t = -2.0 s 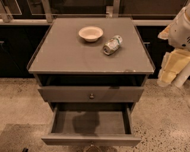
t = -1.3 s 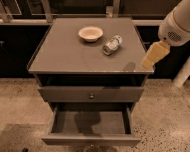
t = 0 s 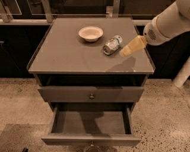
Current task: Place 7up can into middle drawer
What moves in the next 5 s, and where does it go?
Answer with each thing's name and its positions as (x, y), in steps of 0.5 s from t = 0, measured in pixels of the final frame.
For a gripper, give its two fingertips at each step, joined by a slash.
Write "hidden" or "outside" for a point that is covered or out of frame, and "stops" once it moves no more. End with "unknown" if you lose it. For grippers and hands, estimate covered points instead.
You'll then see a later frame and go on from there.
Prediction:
robot gripper: (121, 54)/(140, 47) (118, 49)/(136, 43) (120, 50)/(138, 44) (106, 50)/(126, 45) (101, 50)/(121, 45) (99, 49)/(120, 44) (99, 47)/(120, 43) (98, 45)/(119, 42) (96, 44)/(119, 42) (94, 44)/(119, 42) (94, 45)/(118, 45)

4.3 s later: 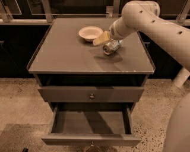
7up can: (113, 46) (112, 46) (110, 46) (111, 46) (111, 46) (112, 47) (110, 48) (118, 59) (119, 76) (116, 91) (116, 99)
robot gripper: (94, 43)/(119, 42) (94, 45)/(118, 44) (95, 45)/(117, 45) (100, 44)/(116, 44) (101, 44)/(115, 43) (105, 44)/(116, 43) (102, 42)/(114, 42) (110, 51)/(121, 50) (111, 66)/(123, 68) (110, 79)/(121, 83) (110, 87)/(121, 90)

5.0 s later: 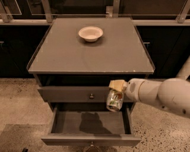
7up can: (116, 99) (114, 117) (112, 124) (110, 125) (105, 122) (103, 121) (102, 121) (102, 122) (101, 121) (100, 120) (99, 120)
robot gripper: (110, 87)/(121, 90) (109, 106)/(119, 110) (108, 113)/(118, 118) (107, 115)/(116, 119) (103, 113)/(112, 118) (100, 113)/(110, 118) (99, 113)/(109, 118) (99, 113)/(109, 119) (98, 112)/(108, 120) (96, 111)/(107, 121) (94, 109)/(106, 122)

